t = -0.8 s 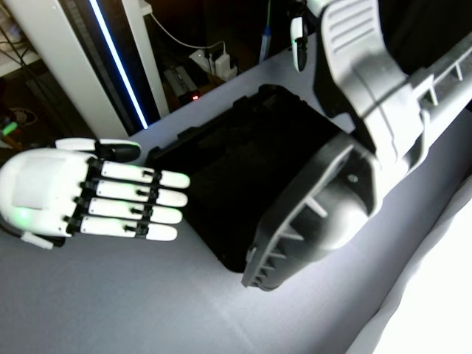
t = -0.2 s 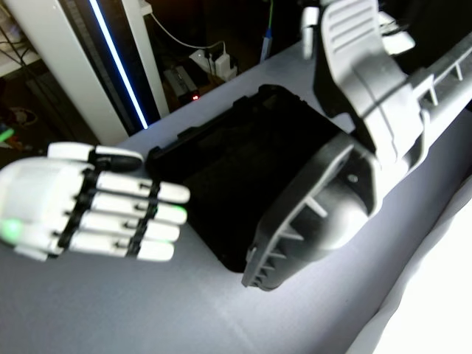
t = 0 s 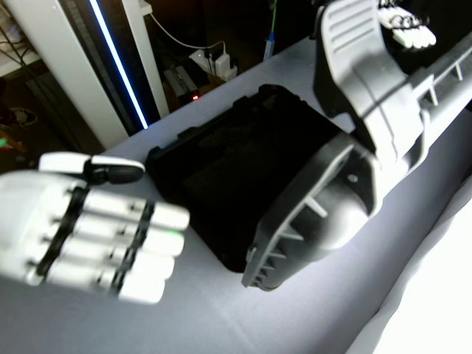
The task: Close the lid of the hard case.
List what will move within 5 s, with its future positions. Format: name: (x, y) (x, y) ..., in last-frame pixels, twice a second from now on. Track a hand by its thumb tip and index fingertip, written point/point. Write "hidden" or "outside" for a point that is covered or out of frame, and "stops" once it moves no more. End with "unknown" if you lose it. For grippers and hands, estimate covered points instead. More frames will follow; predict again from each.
black hard case lid: (370, 161) (370, 161) (369, 161) (330, 131) (299, 108) (302, 114) (305, 119) (308, 115) (291, 105) (271, 98) (251, 92)
left robot hand: (145, 171)/(189, 219) (190, 216)/(245, 304) (237, 218)/(309, 310) (220, 194)/(297, 261) (207, 176)/(287, 226) (211, 190)/(289, 249) (218, 196)/(296, 255) (230, 196)/(313, 253) (226, 182)/(314, 234) (210, 163)/(296, 195) (192, 143)/(274, 152)
right robot hand: (330, 52)/(407, 46) (361, 87)/(417, 94) (395, 122)/(457, 142) (388, 109)/(441, 121) (385, 101)/(429, 108) (400, 109)/(451, 124) (410, 124)/(459, 145) (413, 117)/(464, 135) (396, 98)/(445, 111) (373, 84)/(421, 96) (348, 73)/(396, 84)

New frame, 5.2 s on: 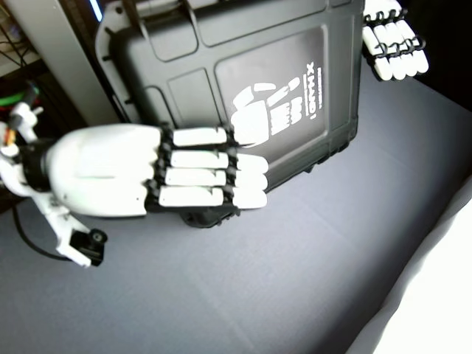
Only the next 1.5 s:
black hard case lid: (243, 89) (229, 101) (232, 111) (236, 132)
left robot hand: (184, 135)/(265, 135) (153, 145)/(225, 152) (146, 149)/(214, 158) (152, 145)/(220, 150)
right robot hand: (338, 68)/(386, 80) (319, 59)/(368, 74) (315, 55)/(365, 69) (320, 55)/(383, 49)

